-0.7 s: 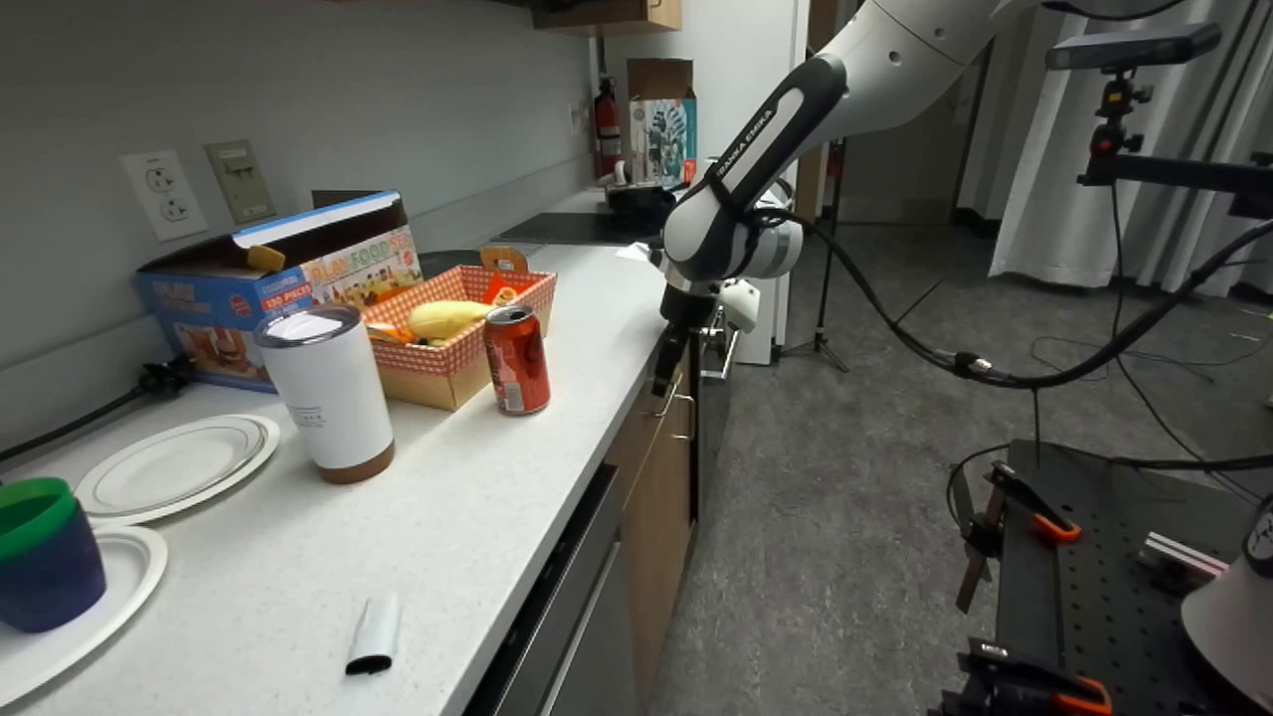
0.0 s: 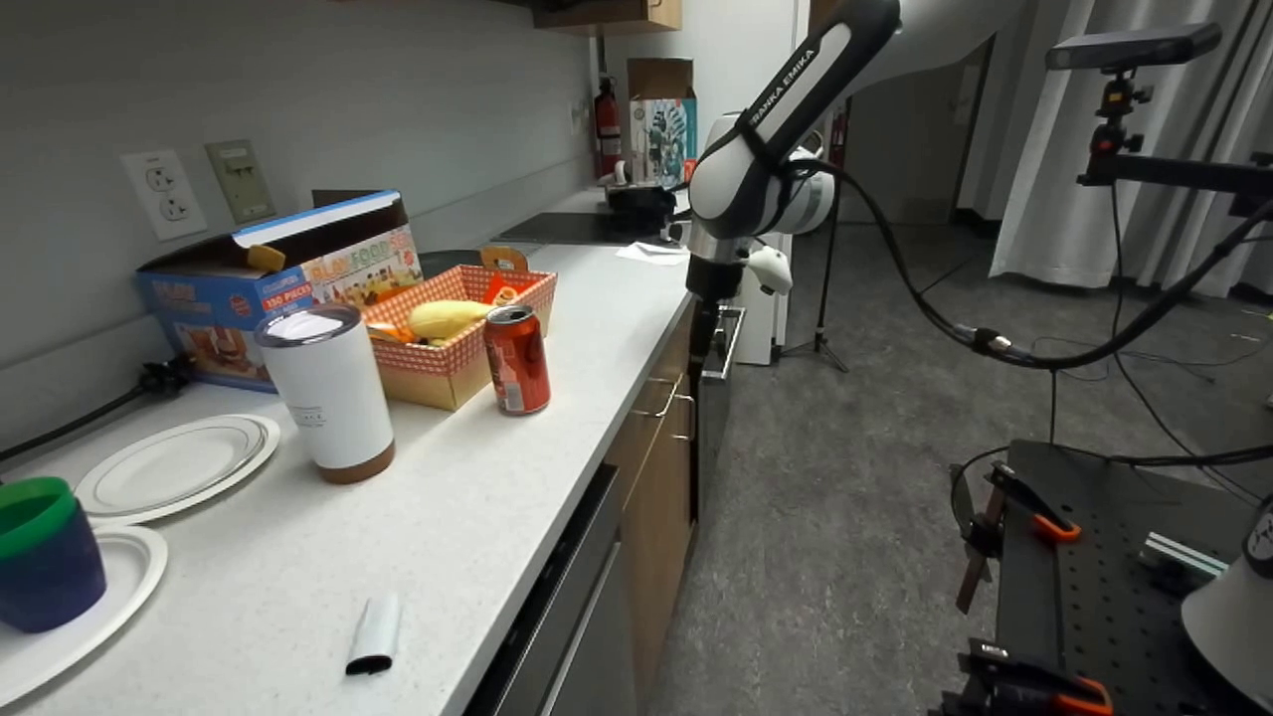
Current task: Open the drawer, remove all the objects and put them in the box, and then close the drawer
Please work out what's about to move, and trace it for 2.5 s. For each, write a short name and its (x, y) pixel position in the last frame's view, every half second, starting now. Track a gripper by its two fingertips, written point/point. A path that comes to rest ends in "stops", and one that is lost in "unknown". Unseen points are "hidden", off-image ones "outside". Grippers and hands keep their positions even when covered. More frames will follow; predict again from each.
gripper: (698, 349)/(694, 373) (716, 343)/(716, 371) (712, 284)/(712, 320) (699, 252)/(693, 290) (693, 264)/(685, 303) (693, 263)/(685, 302)

